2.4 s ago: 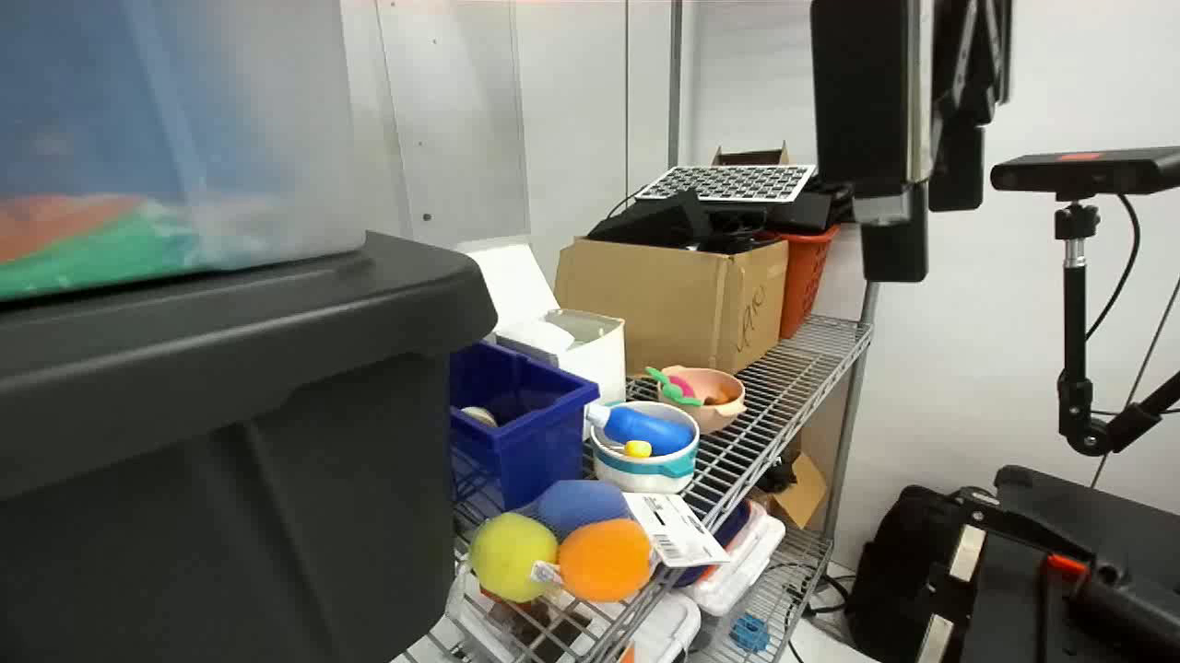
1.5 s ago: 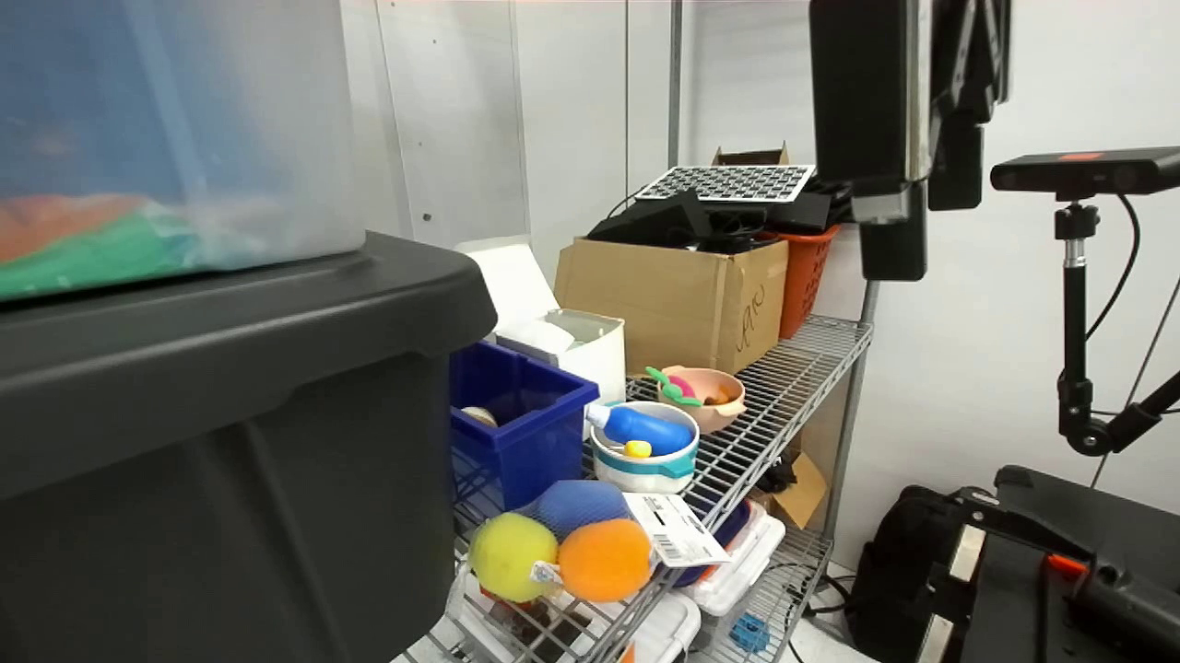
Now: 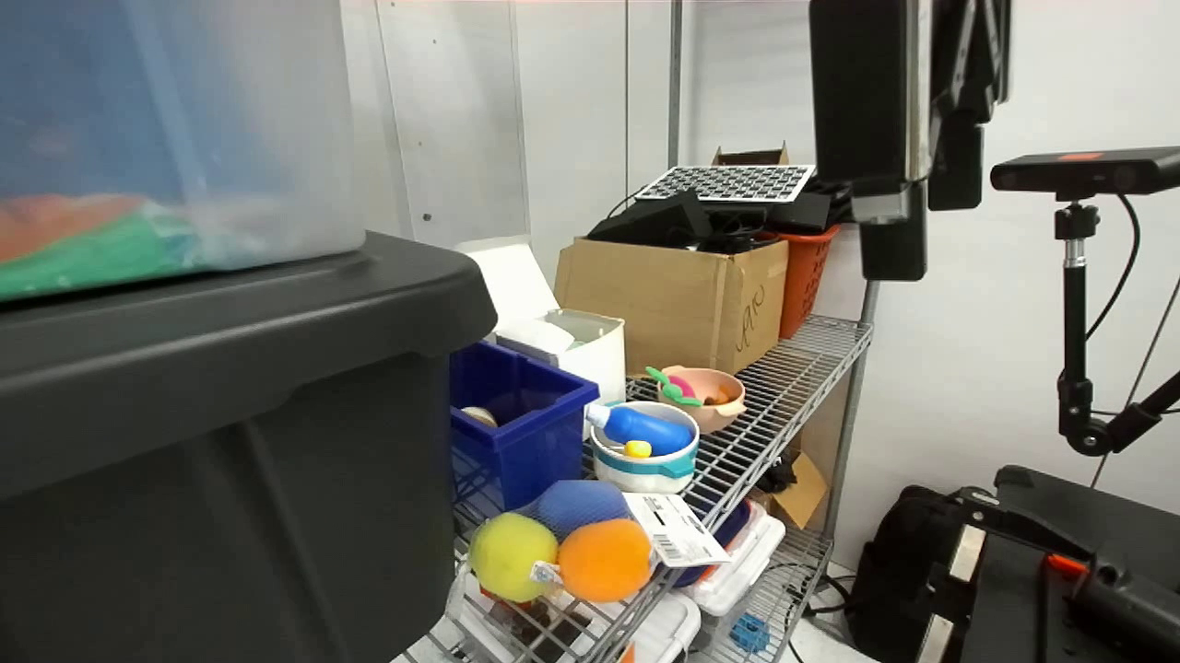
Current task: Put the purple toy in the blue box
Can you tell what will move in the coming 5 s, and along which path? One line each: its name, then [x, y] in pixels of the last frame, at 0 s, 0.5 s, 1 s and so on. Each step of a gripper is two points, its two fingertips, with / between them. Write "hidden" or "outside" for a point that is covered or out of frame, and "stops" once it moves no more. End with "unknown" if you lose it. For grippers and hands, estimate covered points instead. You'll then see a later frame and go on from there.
gripper: [952, 211]/[897, 276] [952, 211]/[897, 276] [952, 211]/[897, 276] [952, 211]/[897, 276] [952, 211]/[897, 276] [953, 212]/[897, 276] [884, 214]/[813, 262] [797, 235]/[723, 270] [770, 248]/[704, 278] [753, 268]/[697, 295] [745, 278]/[692, 304]

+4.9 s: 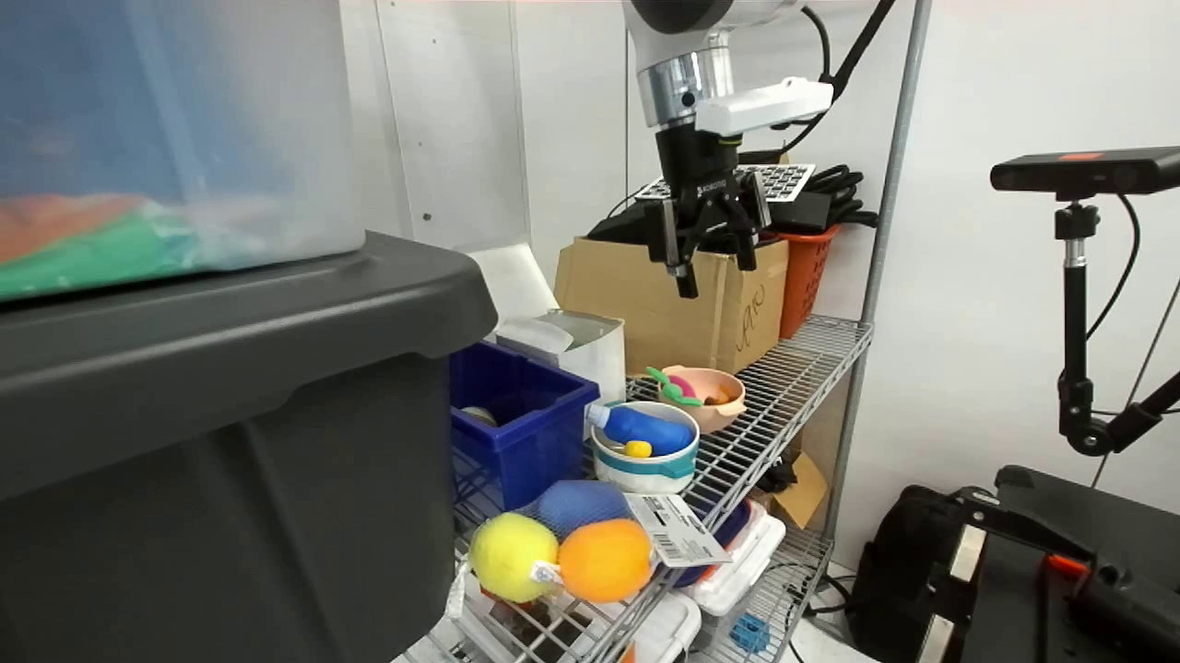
purple plush toy with green leaves: [678, 390] [678, 390] [678, 390] [678, 390] [678, 390] [685, 390] [691, 389] [691, 387] [677, 372] [656, 325] [639, 315]
gripper: [746, 271]/[692, 296] [740, 311]/[691, 339] [729, 345]/[683, 374] [711, 353]/[665, 384] [710, 360]/[665, 392] [704, 377]/[676, 398] [693, 387]/[689, 390] [693, 386]/[690, 388] [678, 362]/[675, 364] [660, 314]/[657, 316] [659, 297]/[657, 299]

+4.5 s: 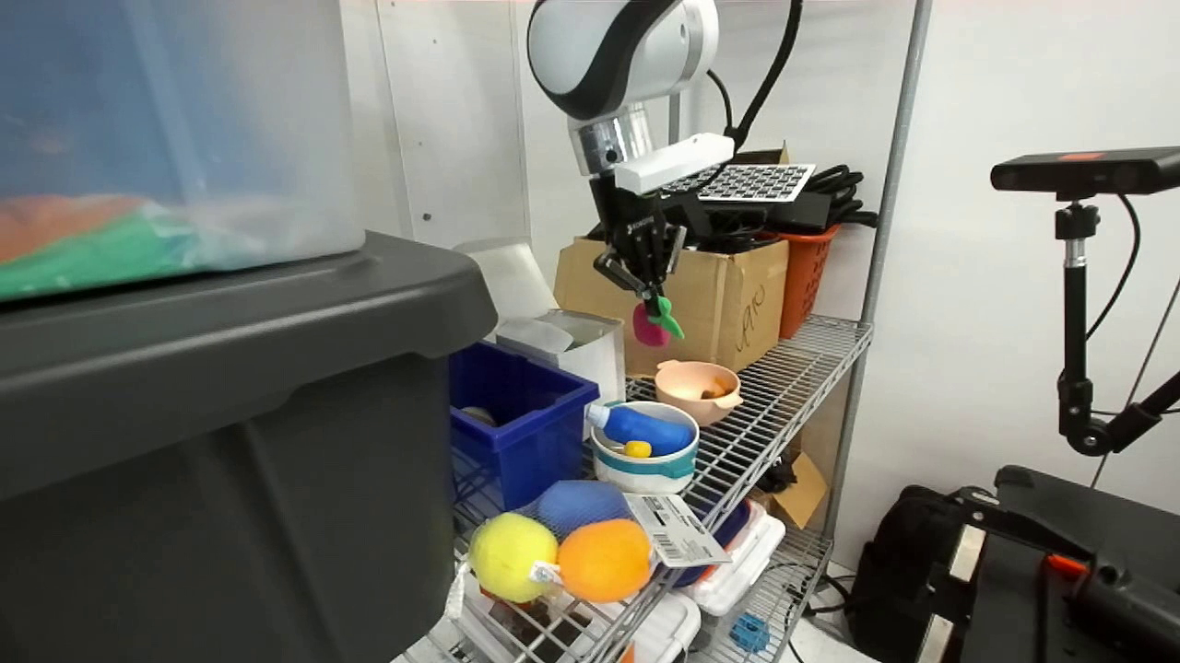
purple plush toy with green leaves: [655, 322] [638, 314] [616, 307] [575, 310] [575, 325] [599, 303] [599, 298] [572, 311] [566, 315] [541, 325] [529, 327]
gripper: [660, 312]/[657, 314] [659, 297]/[656, 299] [619, 294]/[616, 296] [579, 295]/[576, 297] [579, 311]/[576, 313] [612, 281]/[609, 282] [610, 282]/[607, 283] [579, 297]/[575, 298] [578, 299]/[575, 299] [552, 312]/[548, 313] [540, 298]/[536, 299]

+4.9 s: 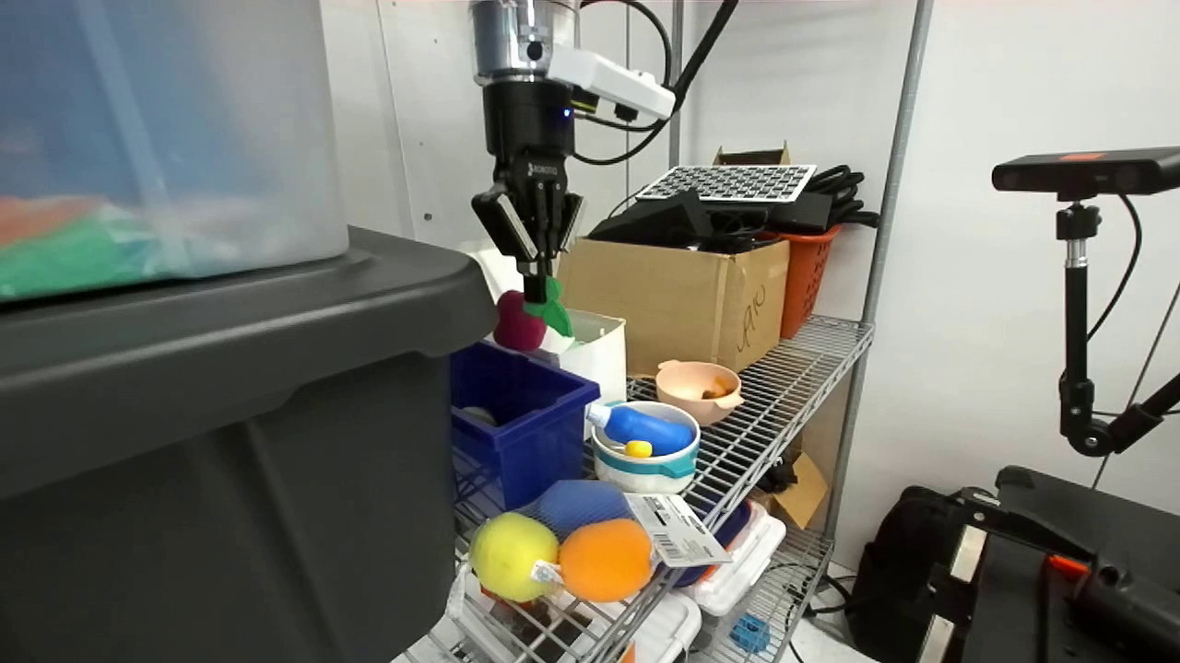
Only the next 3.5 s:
purple plush toy with green leaves: [529, 317] [526, 394] [519, 414] stops
gripper: [540, 300]/[537, 301] [555, 277]/[524, 286] [616, 238]/[559, 264] [671, 248]/[614, 277] [746, 228]/[684, 260] [838, 206]/[773, 245] [899, 126]/[824, 155] [909, 118]/[833, 147]

